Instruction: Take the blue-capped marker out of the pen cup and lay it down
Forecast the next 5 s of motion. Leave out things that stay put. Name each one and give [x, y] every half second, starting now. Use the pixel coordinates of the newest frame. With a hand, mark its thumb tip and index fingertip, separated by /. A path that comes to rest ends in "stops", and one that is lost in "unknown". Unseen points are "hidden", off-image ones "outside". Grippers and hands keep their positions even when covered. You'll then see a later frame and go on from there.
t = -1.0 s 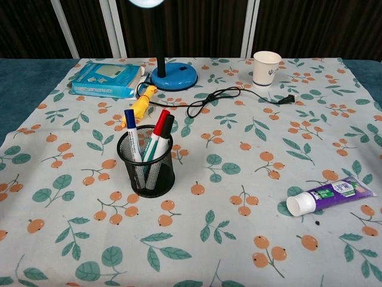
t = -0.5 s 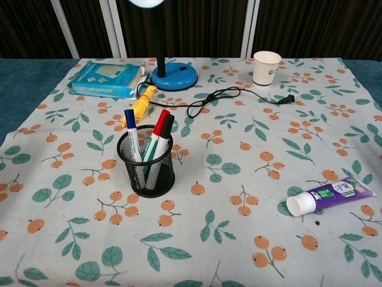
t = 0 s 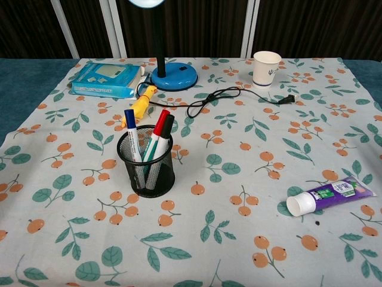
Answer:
blue-capped marker: [135, 149] [135, 149] [135, 149] [135, 149] [135, 149] [135, 149] [135, 149] [135, 149] [135, 149] [135, 135] [119, 90]
five-fingered robot hand: outside outside [79, 107]/[99, 87] [99, 122]/[115, 106] [118, 131]/[131, 118] [123, 131]/[135, 120] [128, 131]/[137, 123] [130, 133]/[137, 125] [130, 133]/[137, 125] [128, 117]/[136, 110] [107, 70]/[116, 62]

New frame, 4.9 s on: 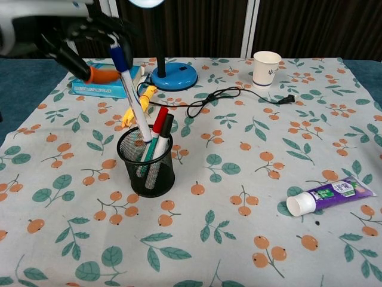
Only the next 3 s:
blue-capped marker: [131, 94] [70, 72] [70, 141] [93, 159] [92, 173] [87, 173] [87, 173]
five-fingered robot hand: [120, 75]/[129, 67] [53, 52]/[63, 44] [58, 120]/[69, 115] [85, 140]/[95, 135] [100, 117]/[121, 86] [7, 80]/[22, 45] outside

